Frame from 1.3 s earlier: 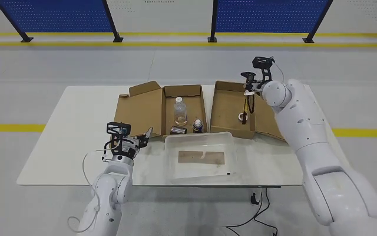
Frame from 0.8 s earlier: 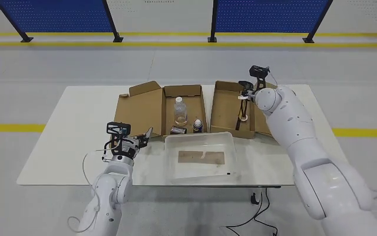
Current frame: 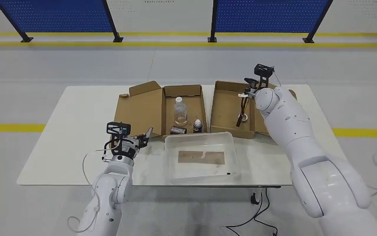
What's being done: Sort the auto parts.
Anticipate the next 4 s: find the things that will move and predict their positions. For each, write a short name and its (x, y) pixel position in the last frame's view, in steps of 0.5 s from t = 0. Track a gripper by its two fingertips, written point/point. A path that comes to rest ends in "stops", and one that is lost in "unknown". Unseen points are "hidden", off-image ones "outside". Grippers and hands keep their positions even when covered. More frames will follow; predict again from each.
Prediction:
hammer with yellow and black handle: (246, 101) (242, 107) (239, 113) (237, 117) (234, 120) stops
white tape roll: (243, 117) (243, 119) (243, 123) stops
robot's right gripper: (255, 67)/(262, 69) (249, 74)/(255, 76) (245, 81)/(251, 82) (234, 84)/(258, 85) (232, 67)/(258, 71) (239, 51)/(264, 57) (244, 78)/(271, 75) (244, 94)/(269, 88) (244, 94)/(269, 88)

